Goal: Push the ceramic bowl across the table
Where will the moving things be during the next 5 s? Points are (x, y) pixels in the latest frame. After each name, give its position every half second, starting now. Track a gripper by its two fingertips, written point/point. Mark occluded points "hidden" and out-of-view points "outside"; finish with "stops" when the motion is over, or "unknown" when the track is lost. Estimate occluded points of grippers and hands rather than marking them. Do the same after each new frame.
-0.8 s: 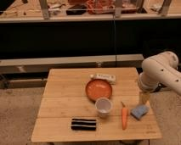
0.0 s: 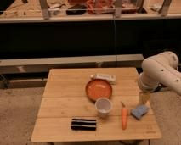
robot's right gripper: (140, 105)/(134, 85) (140, 105)/(134, 85) (136, 105)/(130, 84) (132, 104)/(125, 85) (128, 104)/(121, 85) (123, 104)/(116, 86) (119, 105)/(112, 87) (117, 105)/(110, 87) (116, 104)/(109, 87) (116, 102)/(110, 88) (112, 96)/(111, 93)

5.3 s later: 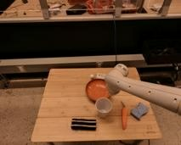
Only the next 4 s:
orange ceramic bowl: (99, 91) (99, 91) (99, 91) (99, 91) (99, 91) (99, 91) (98, 91) (93, 91) (87, 91)
robot's right gripper: (109, 95)/(109, 94) (108, 94)/(108, 93) (105, 93)/(104, 92) (100, 91)/(99, 90) (96, 90)/(95, 89) (91, 90)/(91, 90) (88, 91)/(87, 90) (81, 92)/(81, 91) (76, 93)/(75, 93)

